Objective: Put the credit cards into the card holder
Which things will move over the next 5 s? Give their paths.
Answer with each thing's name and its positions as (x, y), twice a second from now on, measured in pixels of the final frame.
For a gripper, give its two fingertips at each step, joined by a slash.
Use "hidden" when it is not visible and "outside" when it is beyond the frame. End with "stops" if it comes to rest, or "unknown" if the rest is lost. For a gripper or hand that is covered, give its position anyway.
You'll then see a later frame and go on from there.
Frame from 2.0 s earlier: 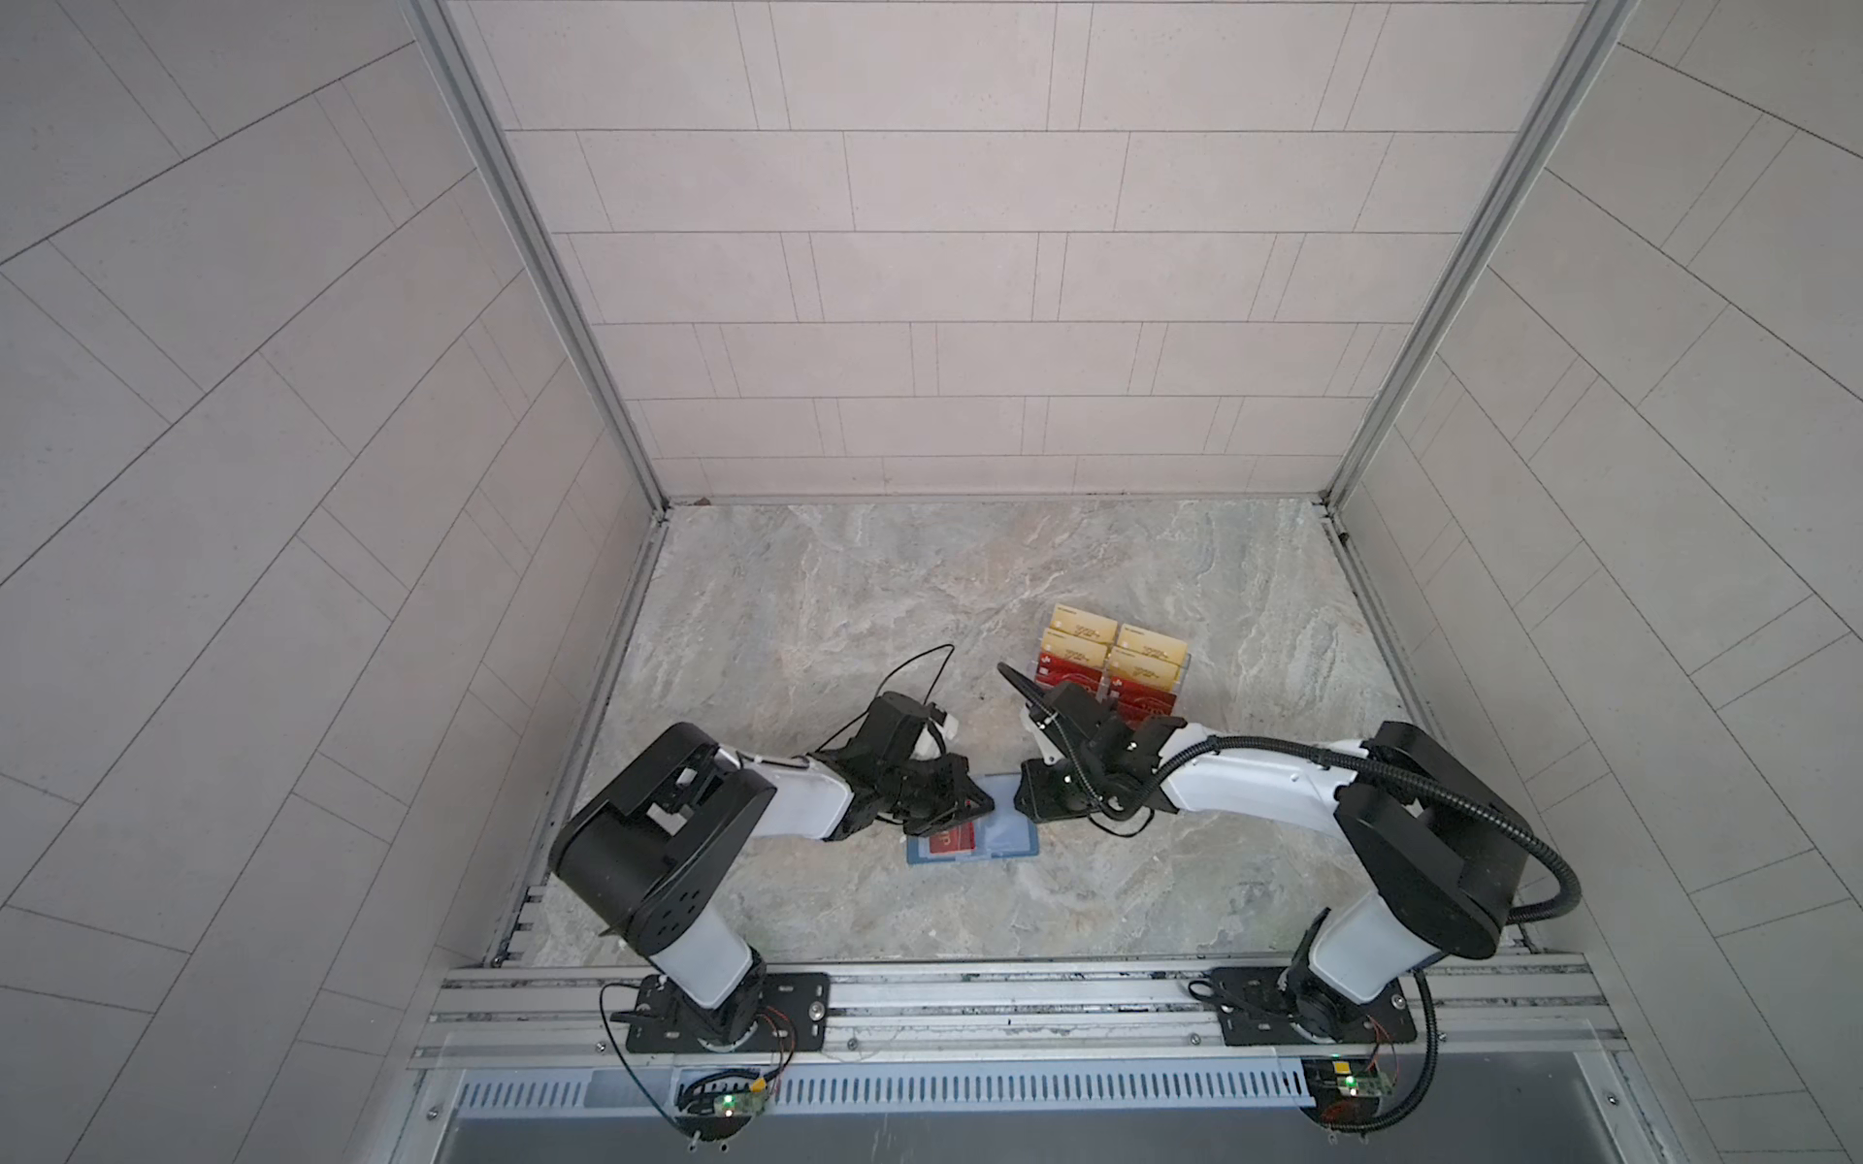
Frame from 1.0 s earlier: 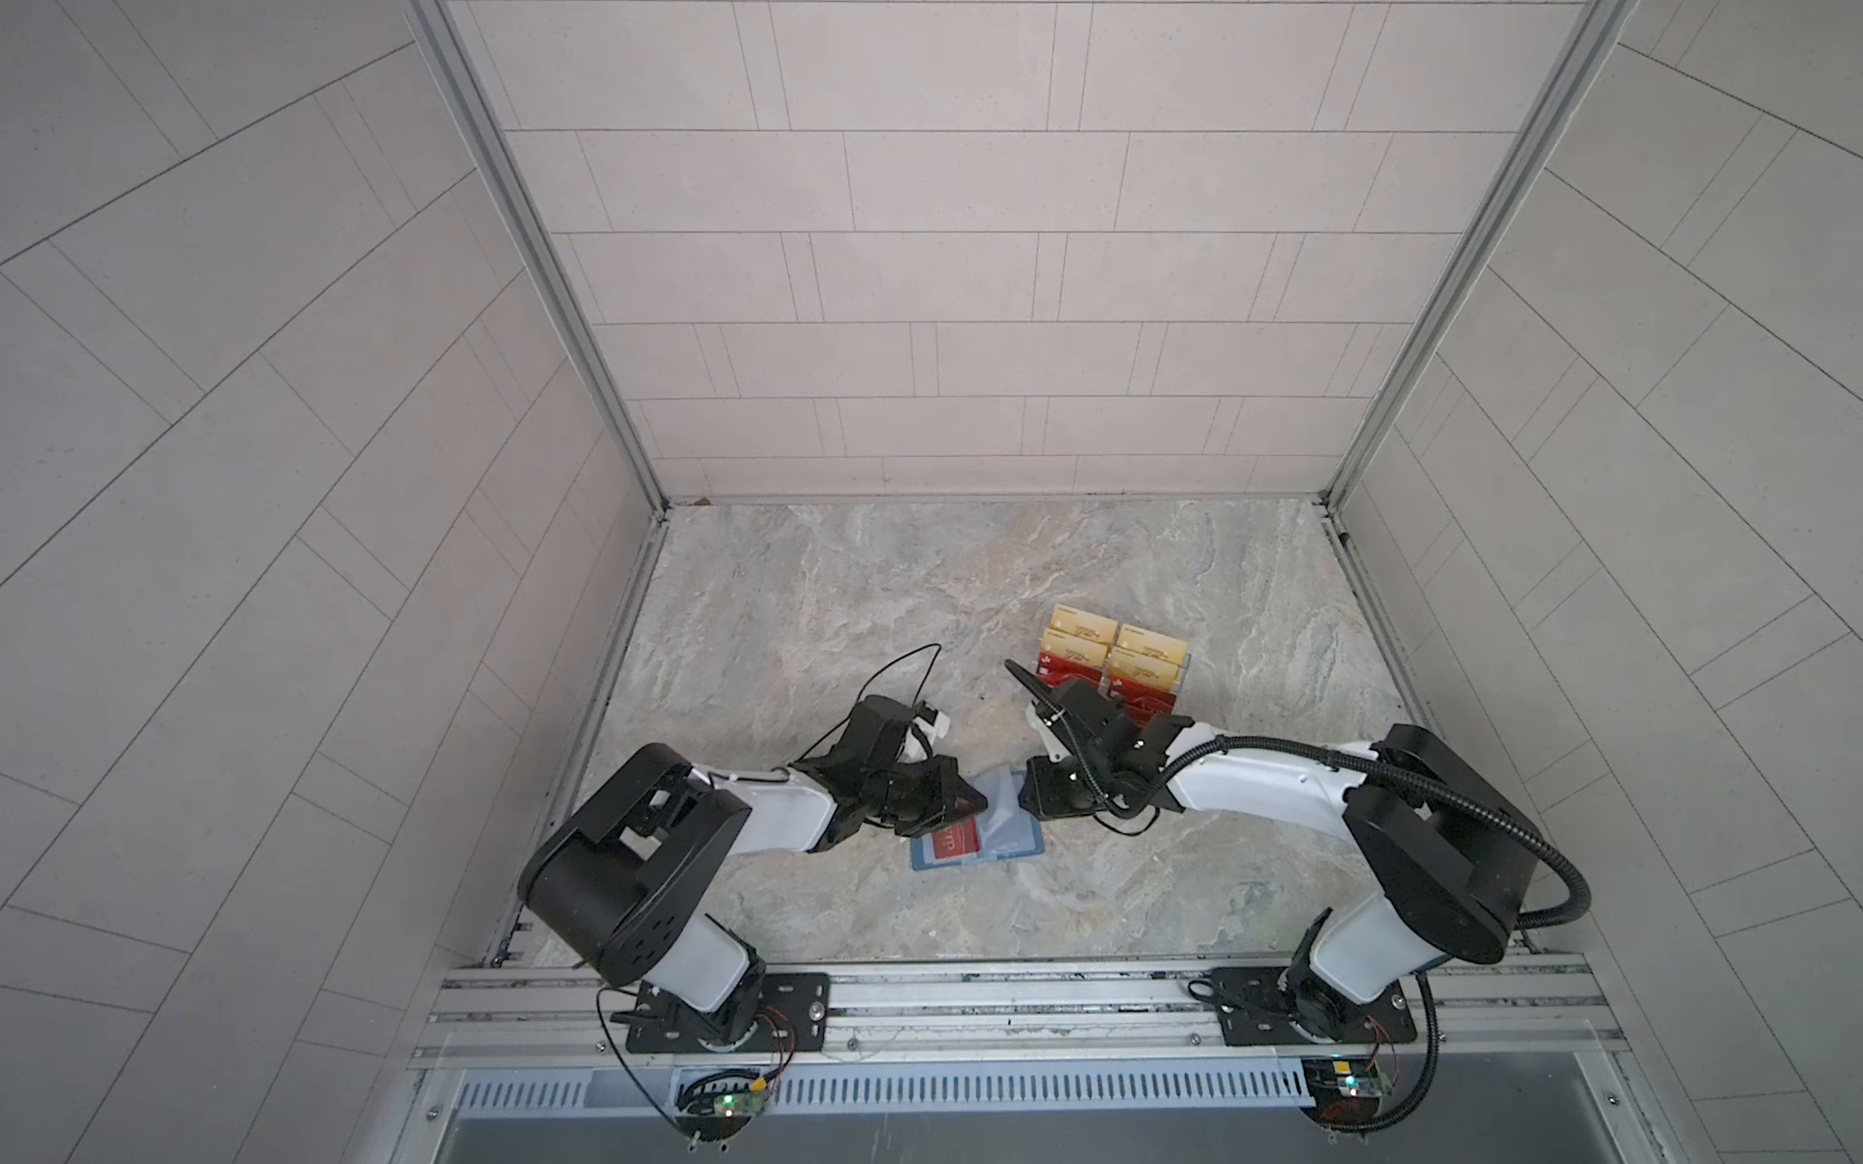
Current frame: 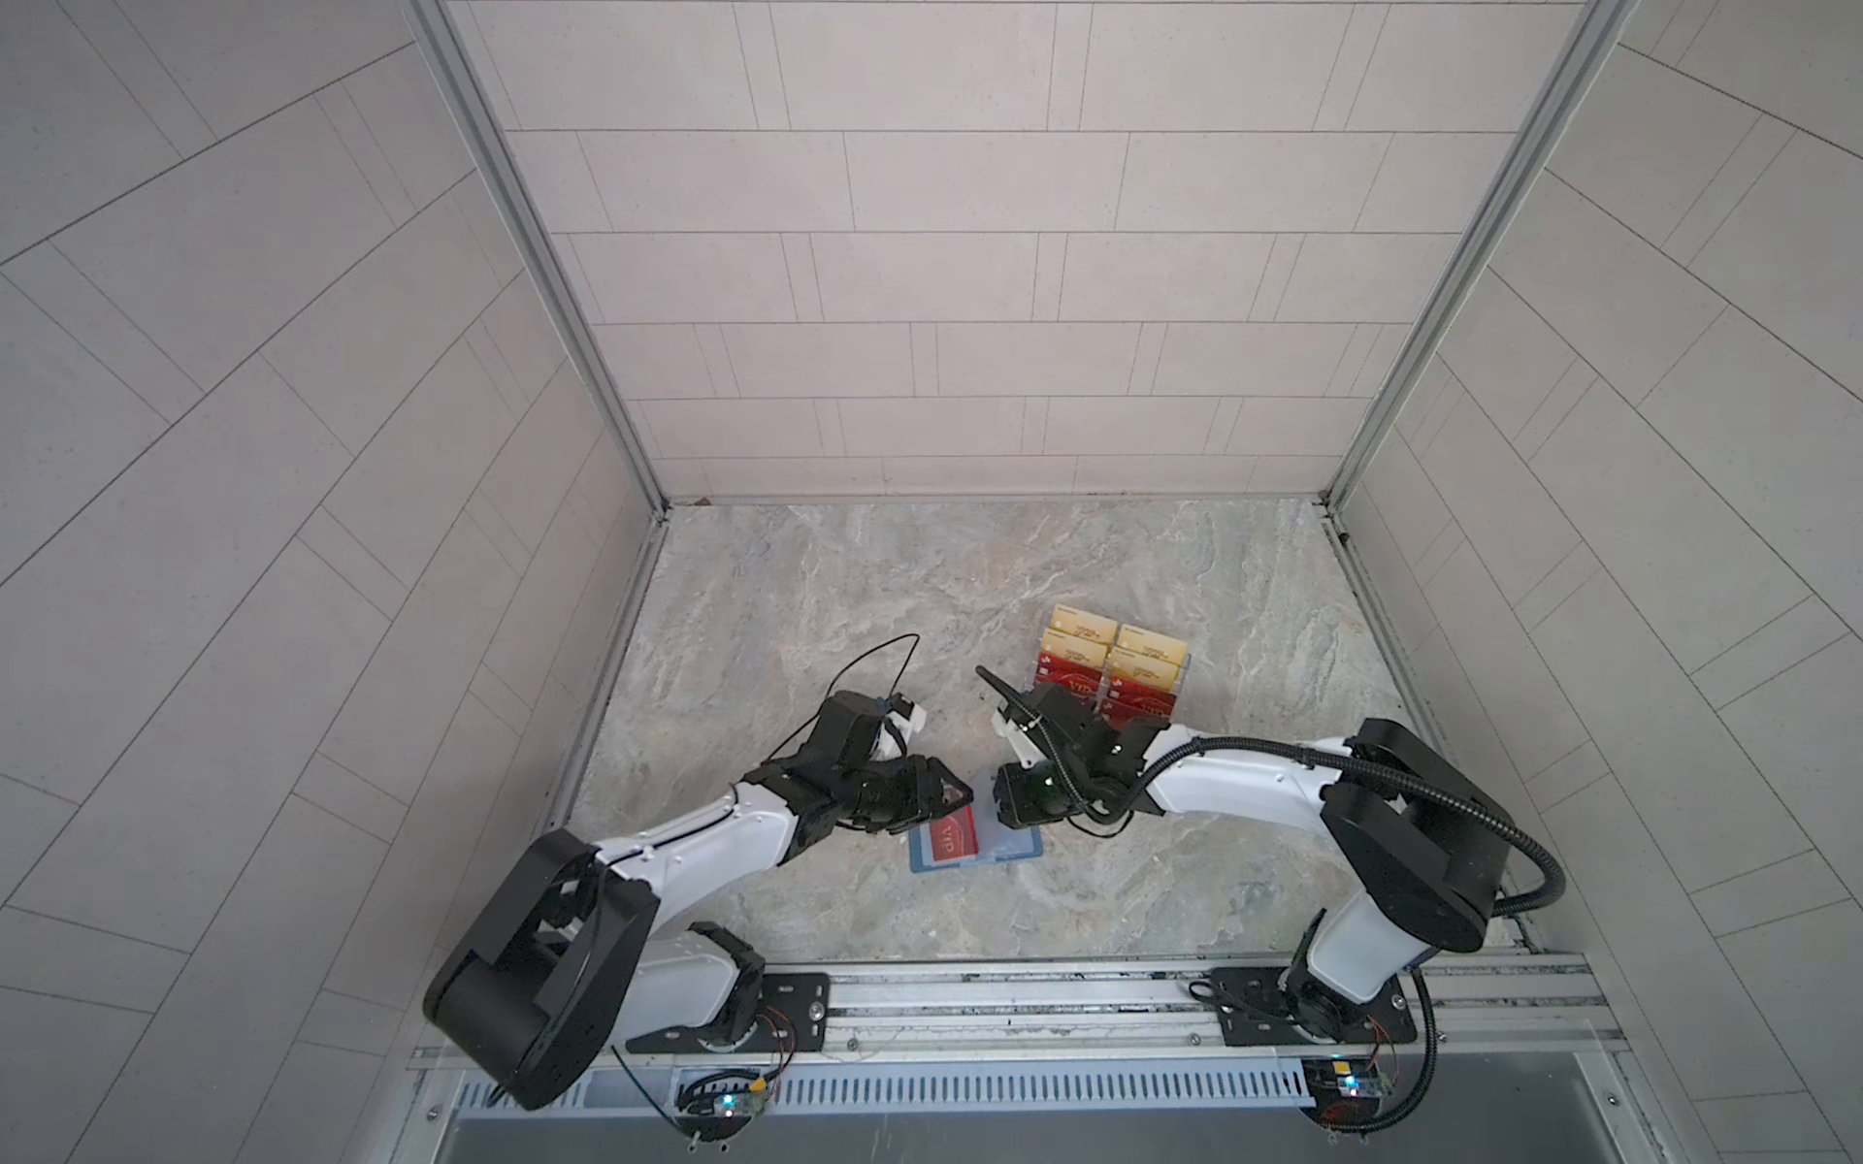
left gripper: (975, 789)/(967, 803) (931, 774)/(923, 789) (955, 821)/(946, 832) (956, 814)/(948, 827) (958, 802)/(948, 817) (957, 774)/(946, 791) stops
right gripper: (996, 806)/(1007, 824) (958, 815)/(972, 829) (952, 803)/(967, 818) (1021, 743)/(1038, 761) (1082, 697)/(1100, 716) (1104, 704)/(1121, 719) stops

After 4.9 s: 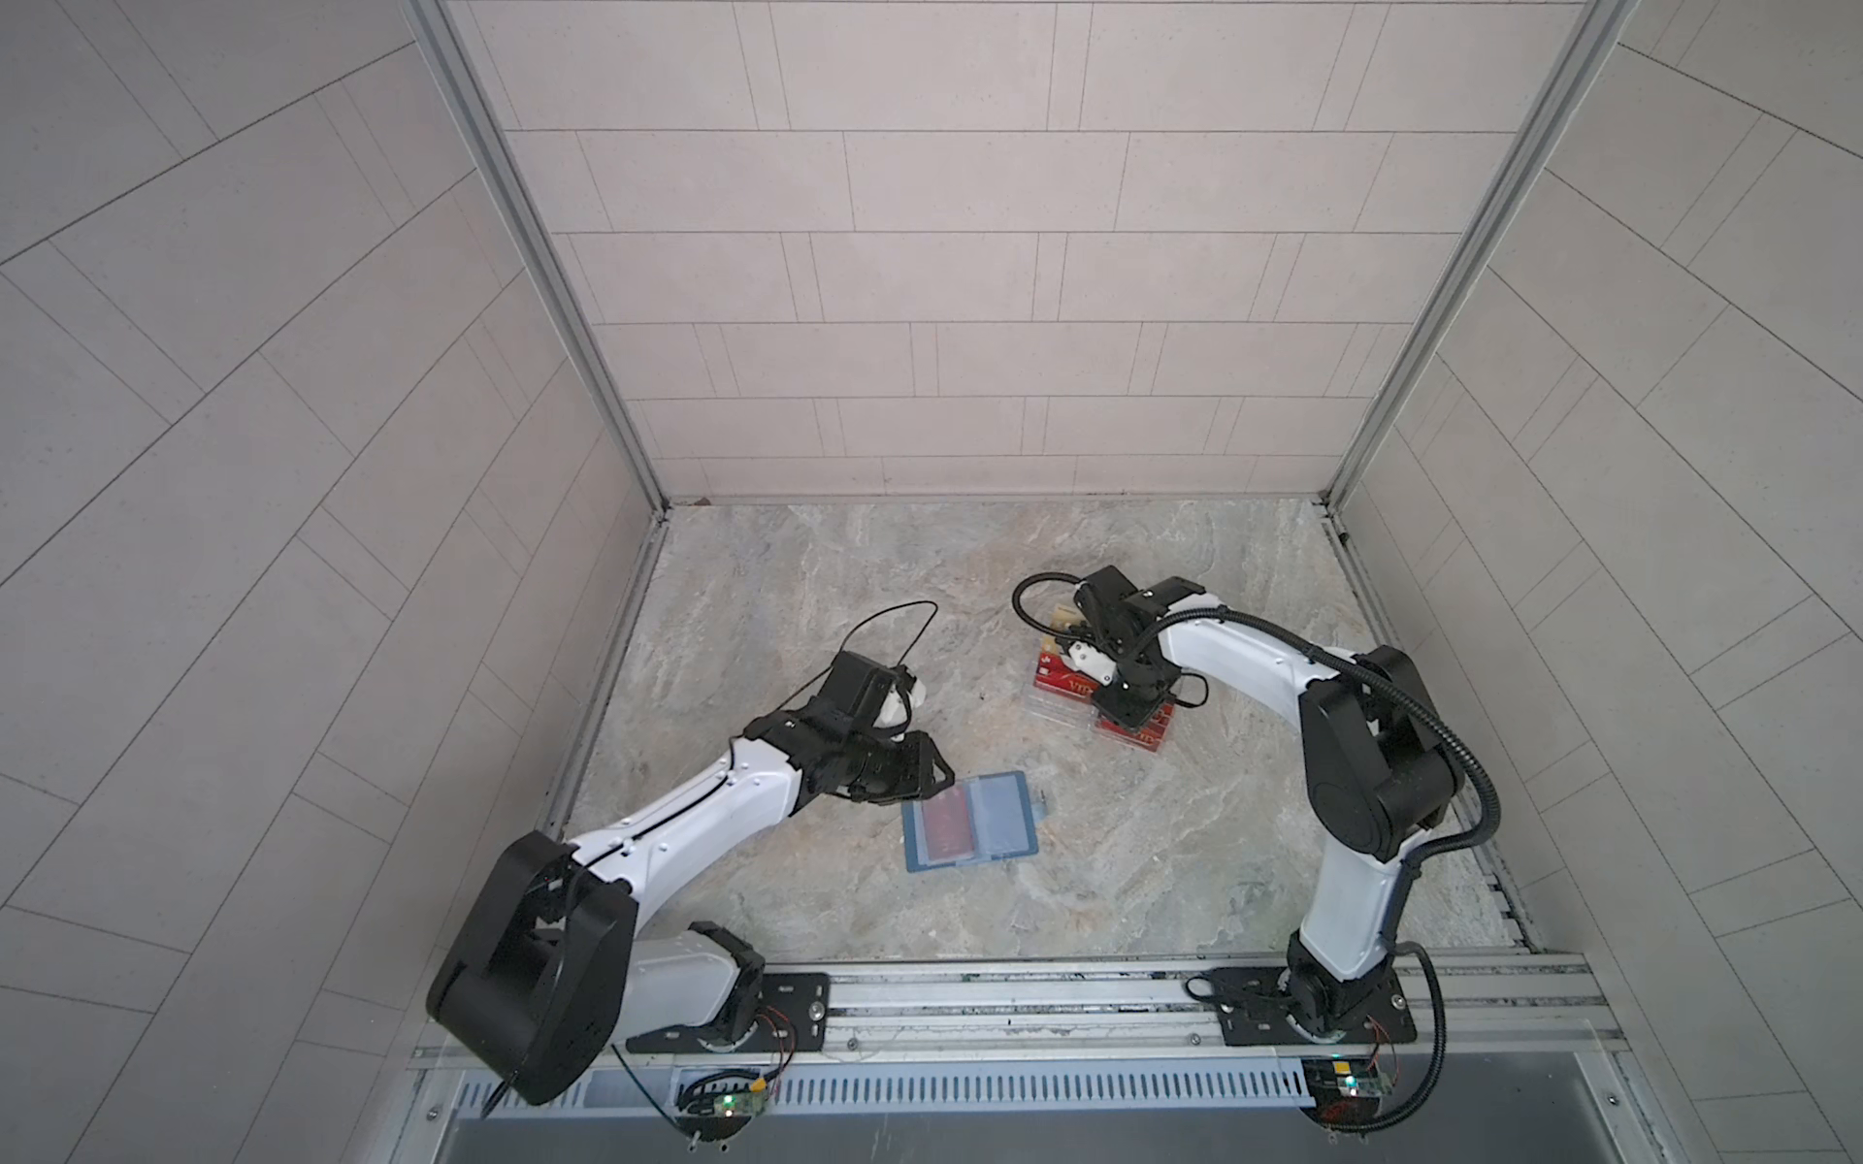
red credit card: (1135, 713) (1138, 711) (1145, 710) (1149, 708) (1135, 695) (1056, 740) (988, 779) (980, 780) (981, 785) stops
left gripper: (955, 774)/(946, 789) (955, 769)/(946, 784) (955, 768)/(946, 783) (955, 768)/(946, 783) (945, 776)/(936, 791) (931, 788)/(922, 804) (930, 805)/(921, 822) (939, 816)/(930, 833) stops
right gripper: (1103, 710)/(1121, 725) (1103, 710)/(1121, 725) (1106, 712)/(1121, 725) (1108, 713)/(1121, 722) (1113, 692)/(1123, 701) (1053, 728)/(1060, 737) (993, 762)/(998, 771) (986, 765)/(992, 774) (984, 770)/(990, 779) (987, 777)/(993, 786) (987, 786)/(993, 794)

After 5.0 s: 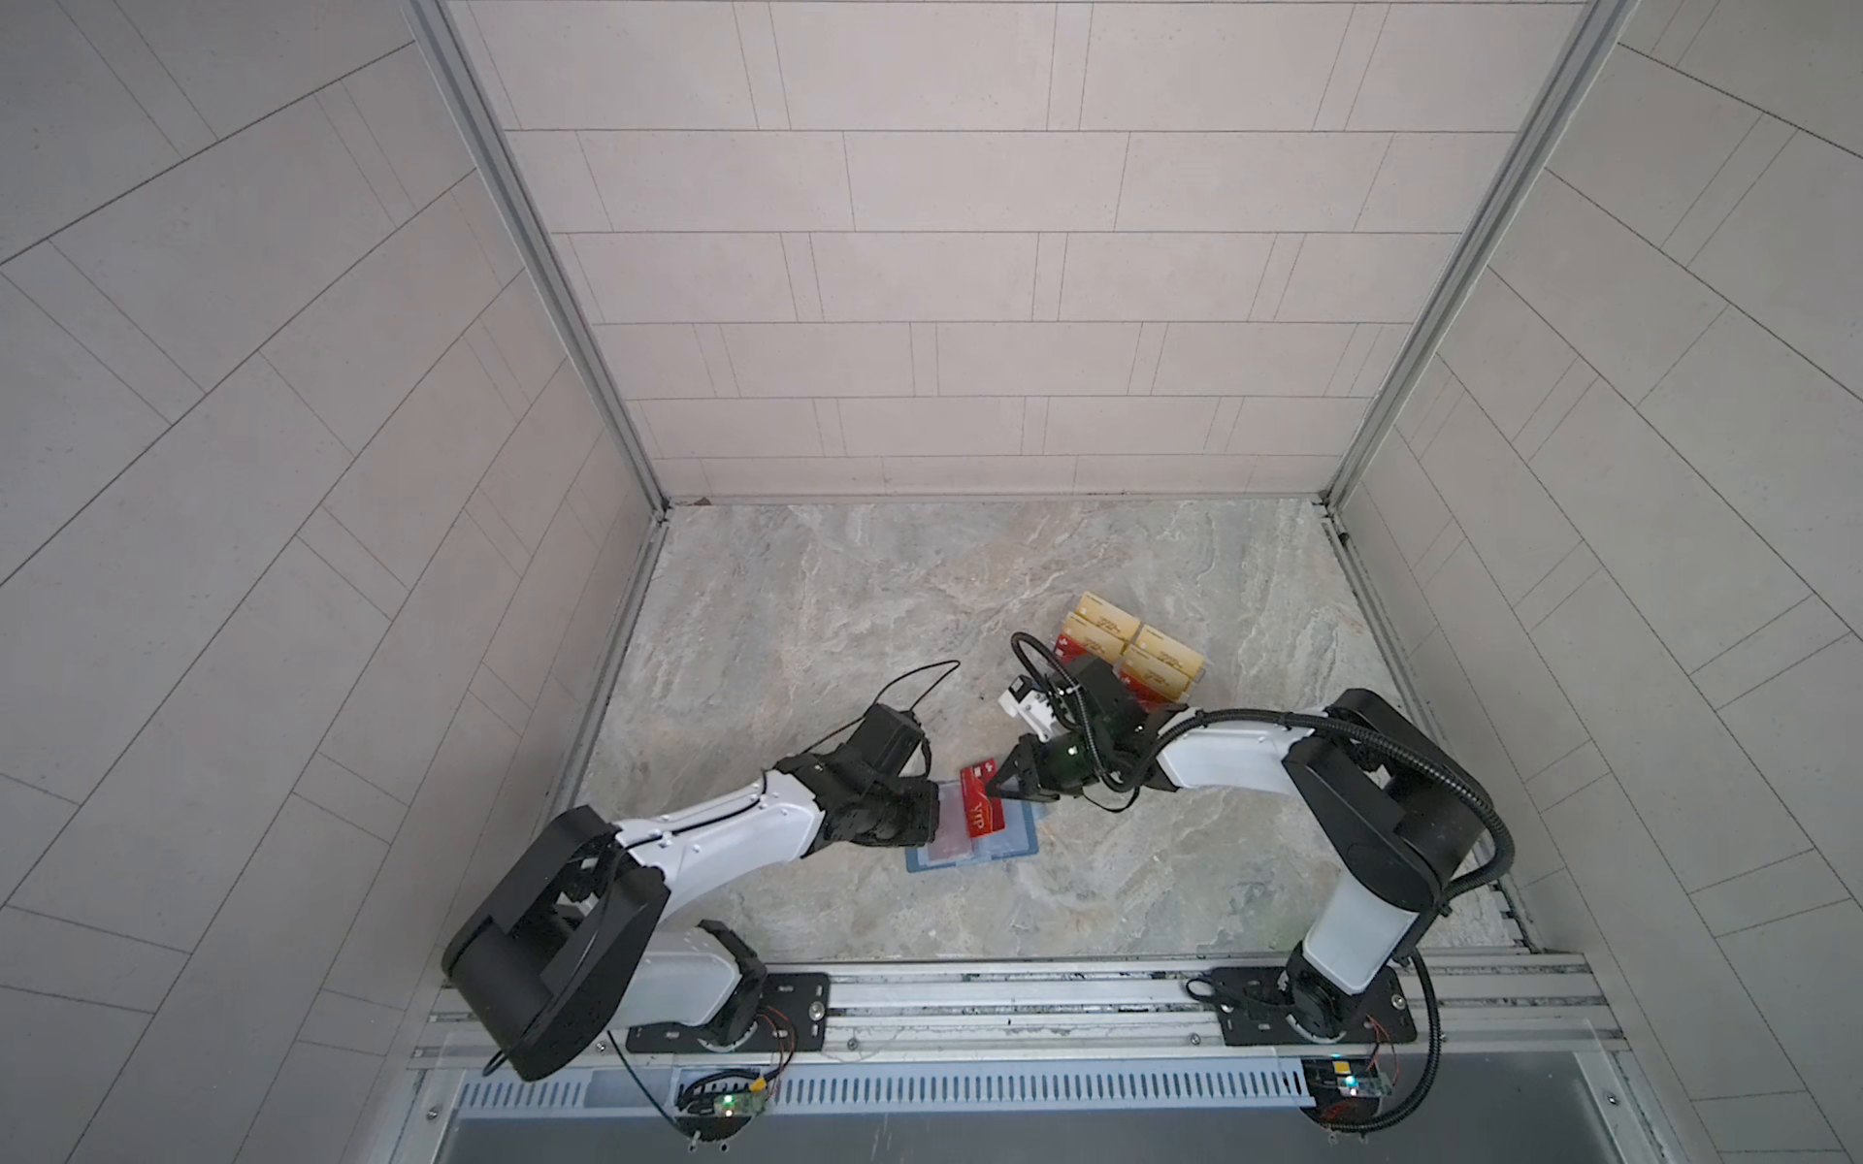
red credit card: (981, 797) (981, 803) (980, 807) (979, 810) (980, 813) (982, 816) (981, 818) (966, 820) (954, 823) stops
right gripper: (987, 786)/(993, 794) (987, 792)/(993, 800) (984, 795)/(990, 804) (982, 799)/(988, 808) (980, 803)/(985, 812) (977, 808)/(983, 817) (974, 813)/(980, 822) (958, 819)/(966, 828) (945, 823)/(954, 832) stops

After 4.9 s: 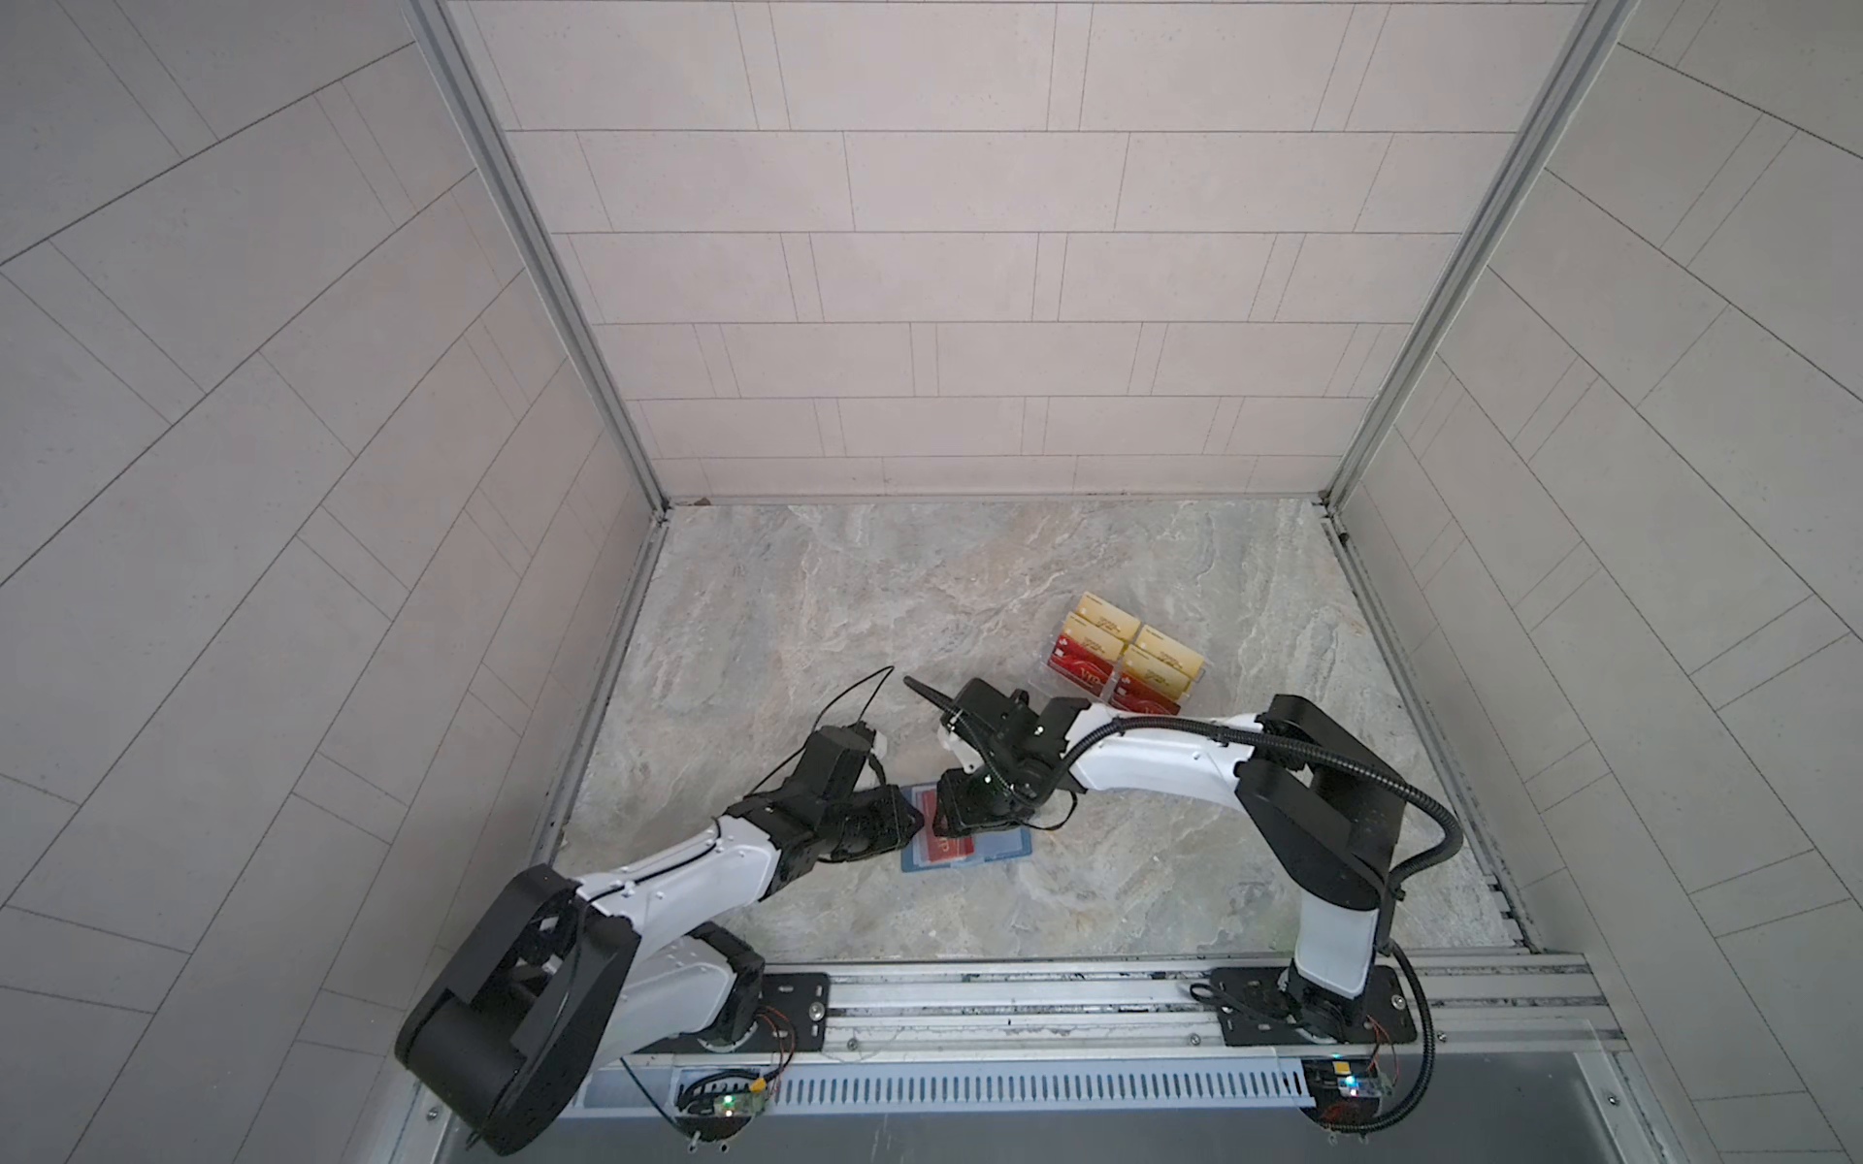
left gripper: (926, 818)/(917, 832) (925, 820)/(916, 835) (923, 822)/(915, 837) (935, 819)/(926, 833) (957, 810)/(948, 825) (979, 801)/(971, 816) (992, 797)/(983, 812) stops
right gripper: (934, 826)/(943, 835) (933, 826)/(943, 836) (932, 826)/(943, 838) (945, 823)/(957, 835) (970, 816)/(982, 829) (995, 809)/(1007, 823) stops

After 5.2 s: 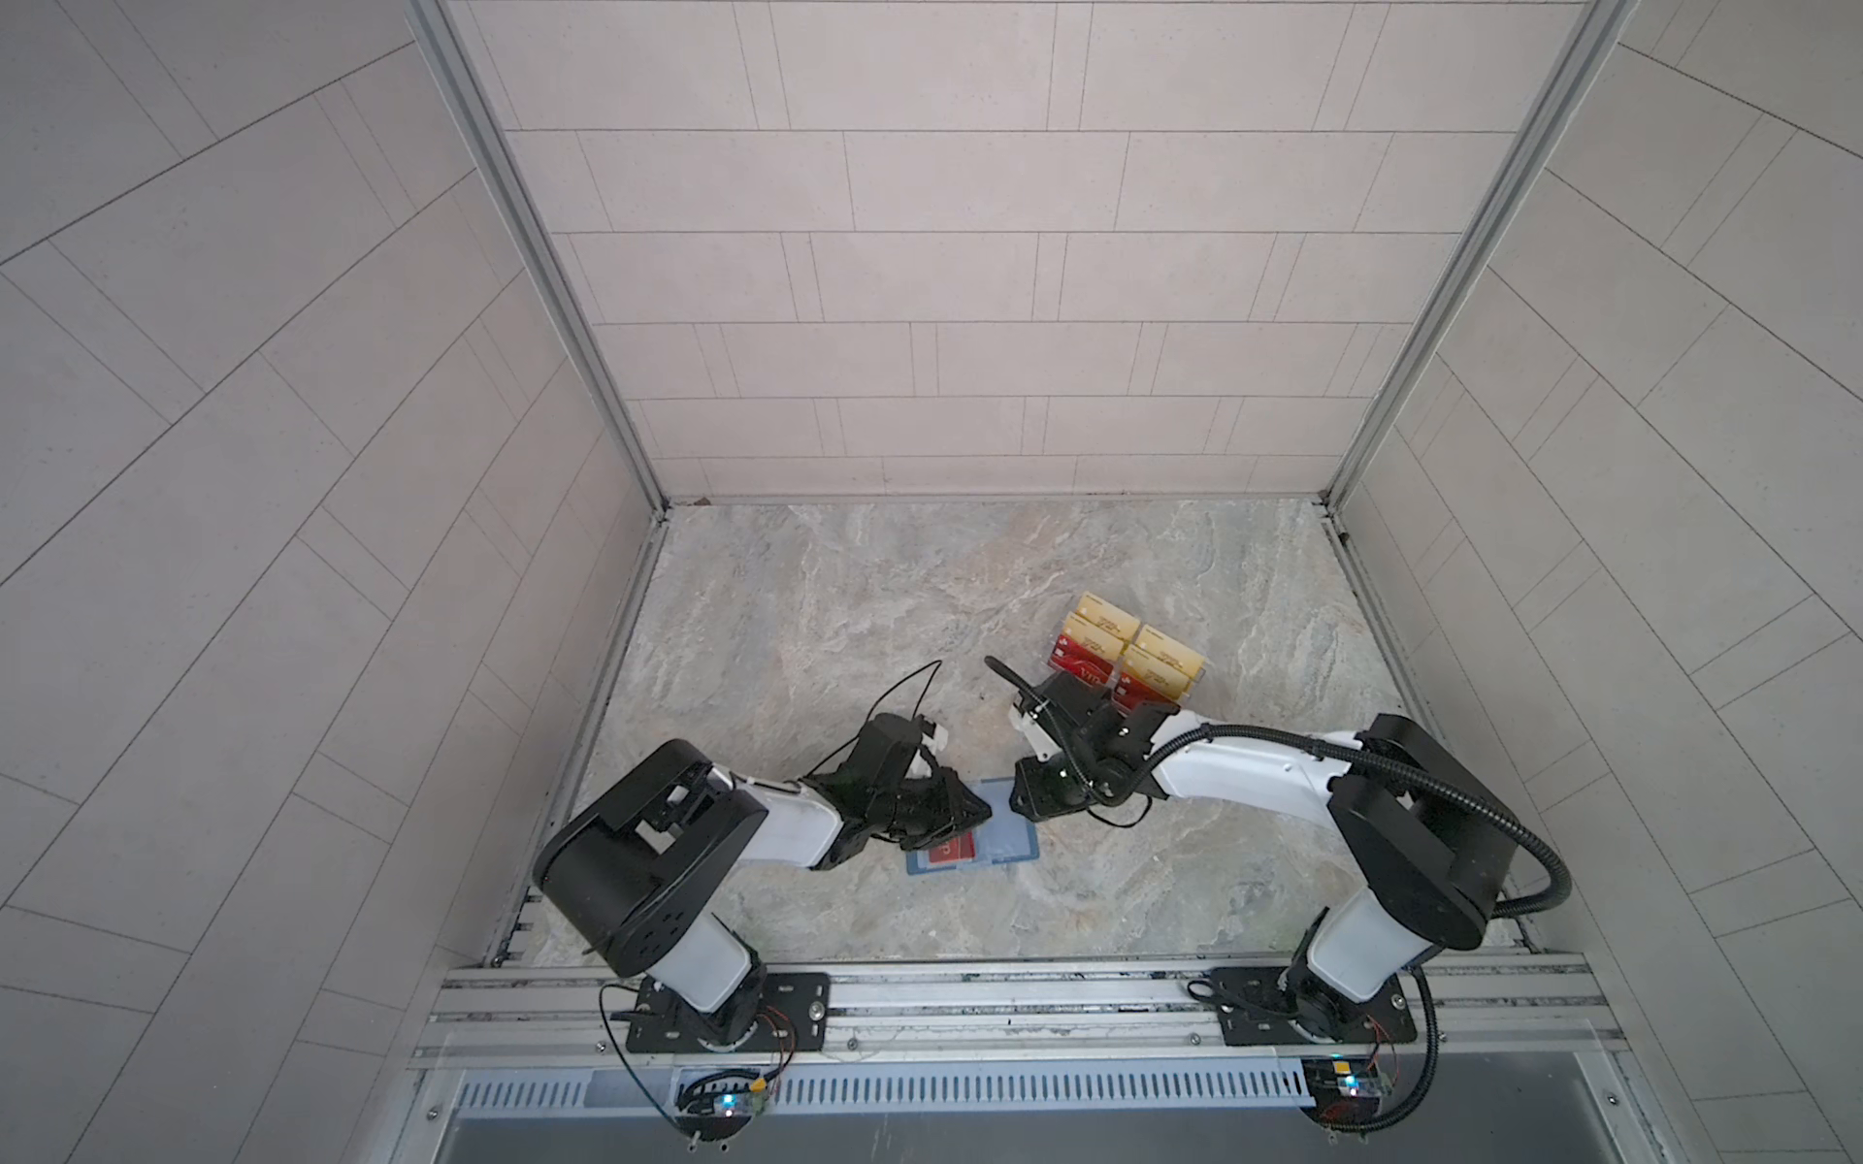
left gripper: (993, 806)/(984, 818) (998, 803)/(990, 815) (998, 803)/(990, 815) (1001, 803)/(992, 815) (1004, 800)/(994, 814) (997, 793)/(986, 811) (972, 790)/(961, 808) (947, 787)/(936, 804) (940, 762)/(928, 782) stops
right gripper: (1010, 800)/(1022, 815) (1013, 806)/(1025, 821) (1018, 797)/(1029, 811) (1025, 790)/(1037, 807) (1023, 803)/(1035, 818) (1019, 799)/(1032, 815) (1013, 768)/(1029, 786) (1007, 737)/(1026, 757) (1083, 693)/(1101, 711) (1121, 687)/(1139, 702) (1121, 684)/(1138, 699)

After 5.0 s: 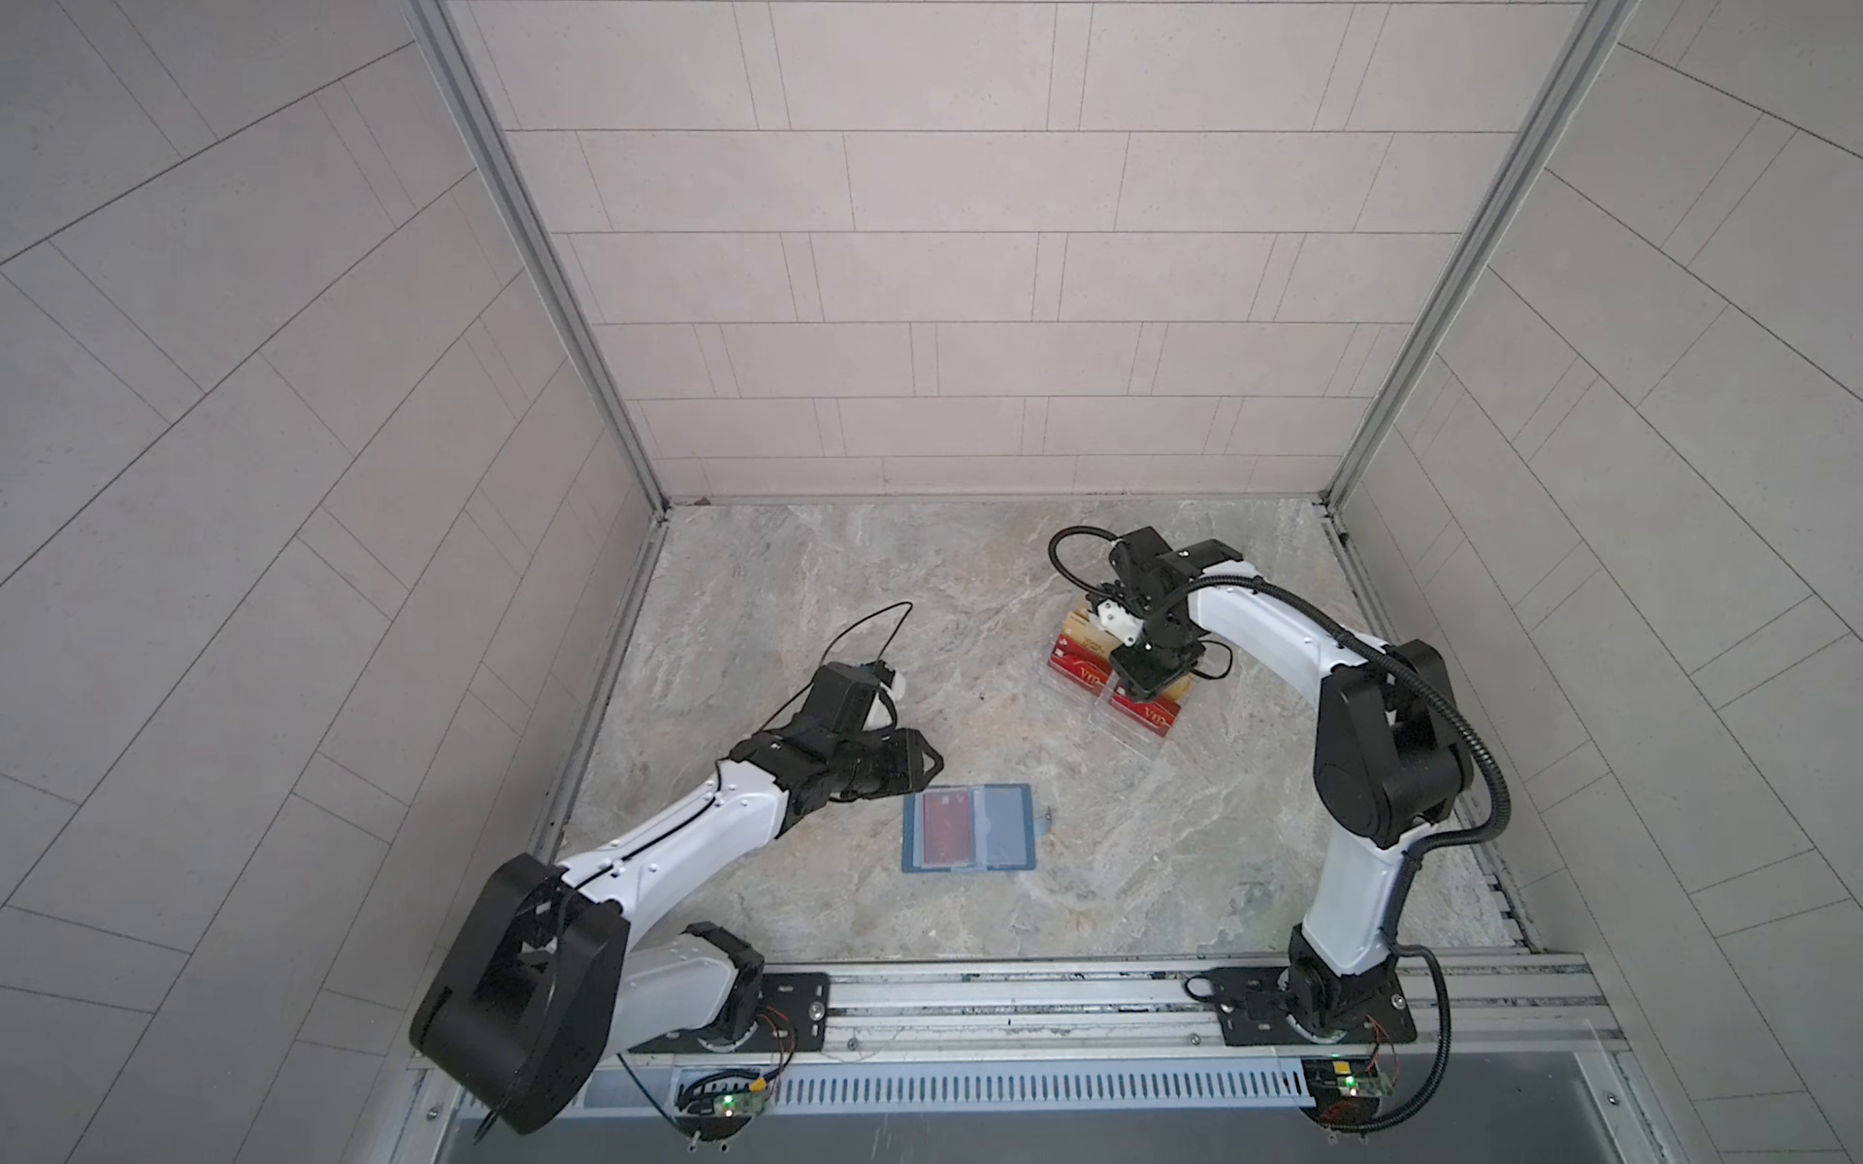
red credit card: (1144, 707) (1144, 707) (1144, 707) (1144, 706) (1142, 701) (1137, 699) (1136, 698) (1138, 686) (1128, 665) (1108, 644) (1097, 640)
right gripper: (1121, 684)/(1138, 698) (1116, 682)/(1134, 697) (1113, 687)/(1129, 701) (1116, 688)/(1129, 701) (1120, 691)/(1129, 700) (1118, 687)/(1127, 695) (1118, 684)/(1127, 693) (1118, 674)/(1127, 682) (1108, 660)/(1117, 669) (1085, 646)/(1094, 655) (1077, 646)/(1086, 655)

